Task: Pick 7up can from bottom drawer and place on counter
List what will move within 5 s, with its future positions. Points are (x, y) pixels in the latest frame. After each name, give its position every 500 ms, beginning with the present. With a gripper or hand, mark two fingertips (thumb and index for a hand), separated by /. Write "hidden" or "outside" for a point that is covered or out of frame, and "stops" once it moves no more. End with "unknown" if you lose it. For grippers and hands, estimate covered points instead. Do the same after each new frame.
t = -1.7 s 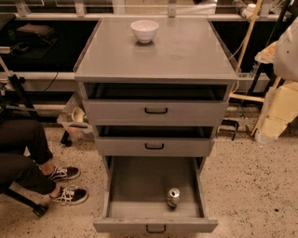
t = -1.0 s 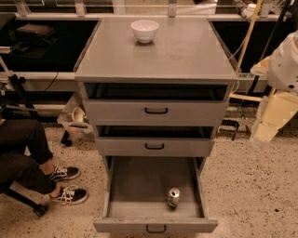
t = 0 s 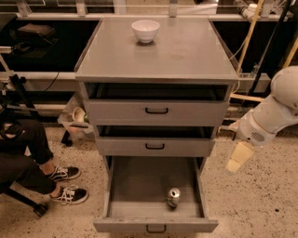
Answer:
robot gripper: (229, 172)/(221, 127) (228, 175)/(223, 133) (226, 178)/(225, 140) (221, 178)/(222, 144) (206, 175)/(209, 150) (195, 175)/(200, 155) (192, 177)/(199, 157) (181, 182)/(193, 160) (178, 181)/(193, 159) (176, 181)/(193, 158) (173, 189)/(192, 164)

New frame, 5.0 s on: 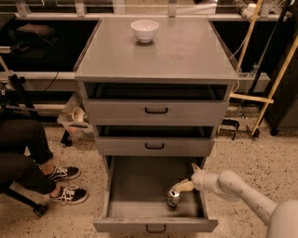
silver and green 7up can: (173, 198) (173, 198) (173, 198) (173, 198) (173, 198) (173, 197) (174, 196) (179, 193) (194, 182) (208, 172) (217, 165)
robot gripper: (173, 189)/(192, 164) (172, 193)/(191, 167) (171, 197)/(190, 169) (169, 201)/(187, 177) (167, 203)/(185, 180) (166, 202)/(183, 182) (168, 197)/(177, 185) (173, 192)/(183, 182) (187, 181)/(198, 172) (200, 172)/(212, 162) (209, 166)/(222, 154)

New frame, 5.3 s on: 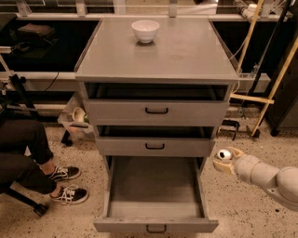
silver and green 7up can: (223, 160) (227, 154) (231, 139) (237, 101) (232, 62) (220, 33) (223, 31) (206, 44) (199, 51) (198, 55) (197, 59)
robot gripper: (214, 162)/(228, 148) (217, 156)/(230, 141) (221, 143)/(235, 125) (224, 105)/(240, 84) (217, 67)/(235, 41) (204, 39)/(222, 11) (207, 37)/(225, 8) (193, 48)/(207, 26) (186, 54)/(198, 35) (184, 58)/(195, 38) (182, 62)/(192, 42)
human hand: outside outside outside outside outside outside (2, 86)/(13, 91) (18, 84)/(27, 92) outside outside outside

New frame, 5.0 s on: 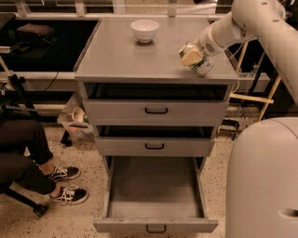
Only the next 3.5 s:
silver and green 7up can: (197, 59) (189, 60) (183, 61) stops
robot gripper: (182, 62)/(192, 42) (178, 68)/(193, 42) (184, 75)/(203, 38) (203, 79)/(220, 35) (219, 99)/(229, 54) (222, 118)/(229, 73) (222, 124)/(230, 78) (230, 133)/(247, 75)

